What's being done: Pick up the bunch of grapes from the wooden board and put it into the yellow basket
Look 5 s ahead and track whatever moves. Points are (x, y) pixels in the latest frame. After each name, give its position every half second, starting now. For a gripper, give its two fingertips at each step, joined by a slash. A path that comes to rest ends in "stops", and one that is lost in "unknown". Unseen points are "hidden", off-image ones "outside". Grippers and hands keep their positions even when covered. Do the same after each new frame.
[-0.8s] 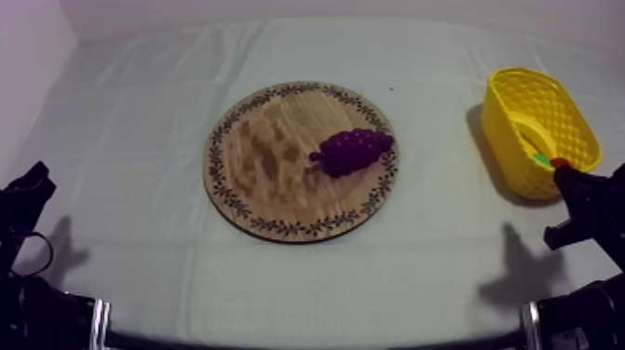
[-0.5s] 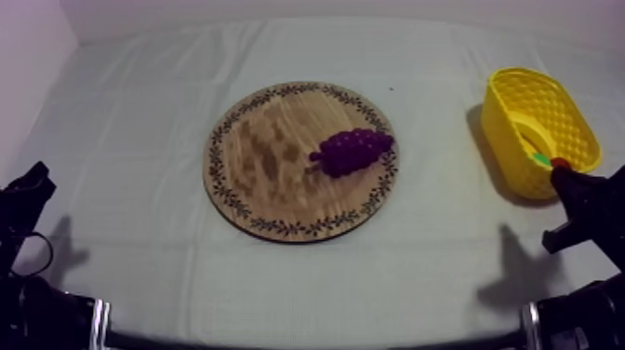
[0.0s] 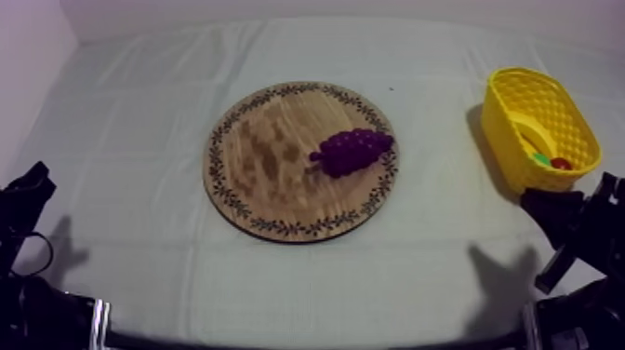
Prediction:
robot's right gripper: (531, 197)/(531, 197) (524, 170)/(524, 170) (494, 86)/(495, 86) (421, 2)/(422, 2) (401, 13)/(401, 12) (389, 18)/(387, 10) (395, 58)/outside (386, 91)/(381, 21) (377, 127)/(373, 62) (362, 145)/(361, 85) (359, 157)/(358, 101)

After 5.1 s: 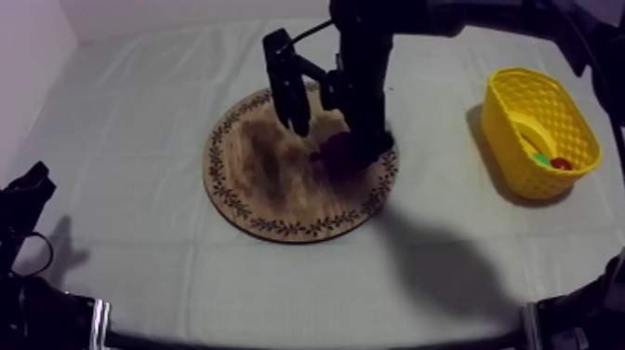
purple bunch of grapes: (353, 152) (353, 152) (352, 149) (345, 107) (349, 52) (408, 27) (487, 41) (558, 64) (555, 97) (534, 131) (528, 140)
robot's right gripper: (358, 160)/(358, 104) (355, 166)/(357, 113) (357, 163)/(358, 126) (354, 138)/(356, 102) (358, 54)/(363, 14) (411, 50)/(422, 11) (506, 48)/(528, 23) (561, 71)/(588, 57) (546, 110)/(573, 98) (528, 123)/(566, 112) (559, 90)/(581, 84)

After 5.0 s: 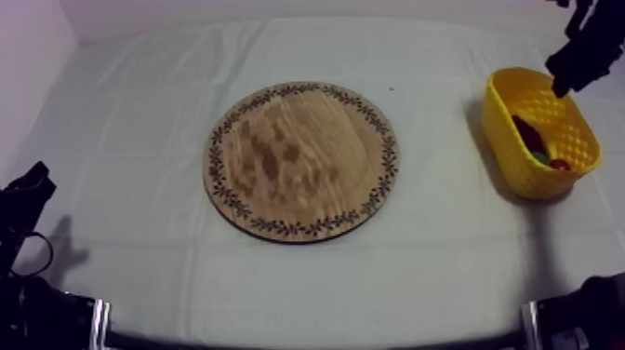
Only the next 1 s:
robot's right gripper: (559, 90)/(581, 84) (584, 99)/(587, 98) (591, 143)/(592, 143)

